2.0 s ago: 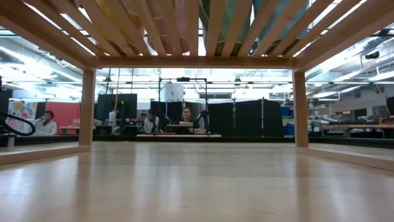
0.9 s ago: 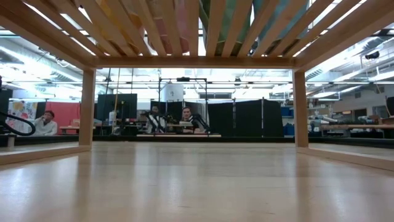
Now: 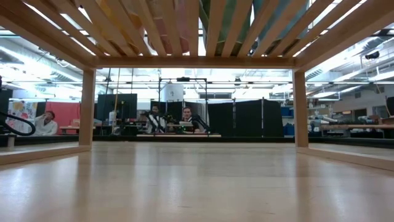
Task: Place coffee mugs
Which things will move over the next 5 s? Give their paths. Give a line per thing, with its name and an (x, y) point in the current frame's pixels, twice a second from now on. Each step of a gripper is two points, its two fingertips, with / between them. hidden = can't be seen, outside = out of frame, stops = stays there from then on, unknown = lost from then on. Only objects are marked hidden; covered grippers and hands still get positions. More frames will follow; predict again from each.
right gripper: (187, 121)/(190, 123) (187, 121)/(190, 123) (185, 121)/(187, 123) (185, 118)/(187, 120) (187, 113)/(190, 116) (188, 114)/(191, 116) (188, 115)/(192, 117) (188, 115)/(192, 117) (189, 114)/(193, 116) (191, 113)/(195, 115) (196, 115)/(199, 116)

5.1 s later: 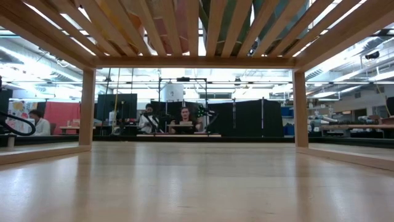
right gripper: (196, 115)/(200, 117) (192, 118)/(196, 120) (191, 120)/(195, 121) (191, 120)/(195, 121) (191, 120)/(195, 121) (191, 119)/(196, 120) (193, 118)/(197, 119) (194, 120)/(199, 121) (195, 123)/(200, 123) stops

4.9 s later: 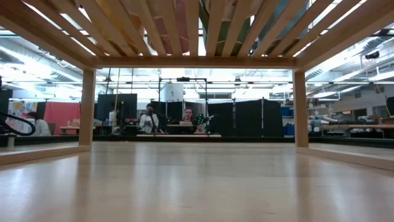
light pink plate: hidden hidden hidden (176, 131) (177, 132) (179, 133) (179, 133) (178, 129) (178, 126) (176, 122) (174, 117)
left gripper: (173, 125)/(176, 125) (173, 127)/(176, 126) (173, 127)/(175, 126) (173, 129)/(175, 127) (174, 131)/(175, 129) (174, 131)/(176, 130) (174, 131)/(176, 130) (174, 129)/(175, 127) (173, 126)/(175, 124) (172, 121)/(173, 119) (170, 114)/(172, 112)

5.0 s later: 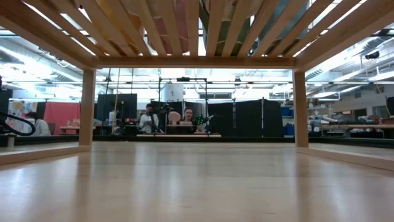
right gripper: (196, 125)/(201, 125) (196, 125)/(201, 125) (196, 125)/(201, 125) (196, 125)/(201, 125) (196, 125)/(200, 126) (195, 125)/(199, 126) (194, 126)/(198, 126) (194, 127)/(197, 128) (193, 128)/(197, 129) (192, 126)/(195, 128) (188, 120)/(190, 122)

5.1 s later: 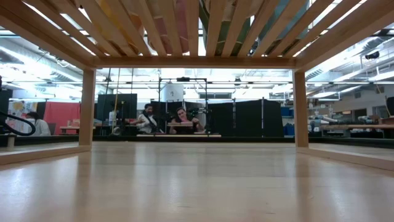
dark pink plate: (185, 123) (180, 115) (179, 118) hidden hidden hidden hidden hidden hidden hidden hidden
left gripper: (171, 120)/(174, 118) (171, 118)/(174, 117) (171, 118)/(174, 117) (171, 118)/(174, 117) (171, 119)/(174, 117) (171, 119)/(174, 117) (169, 120)/(173, 119) (167, 122)/(171, 121) (166, 124)/(170, 123) (164, 126)/(169, 124) (163, 128)/(167, 127)
right gripper: (187, 119)/(189, 121) (182, 114)/(183, 116) (182, 117)/(184, 118) (183, 117)/(185, 119) (184, 116)/(187, 118) (187, 113)/(190, 116) (191, 116)/(194, 118) (195, 120)/(198, 121) stops

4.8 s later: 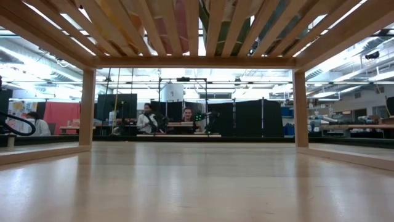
dark pink plate: hidden hidden hidden hidden (163, 124) (164, 120) (168, 114) (173, 117) (174, 118) (174, 120) (174, 123)
left gripper: (163, 128)/(167, 126) (163, 128)/(167, 127) (162, 128)/(166, 127) (162, 127)/(165, 126) (161, 125)/(163, 126) (162, 120)/(164, 121) (166, 115)/(168, 116) (170, 117)/(171, 119) stops

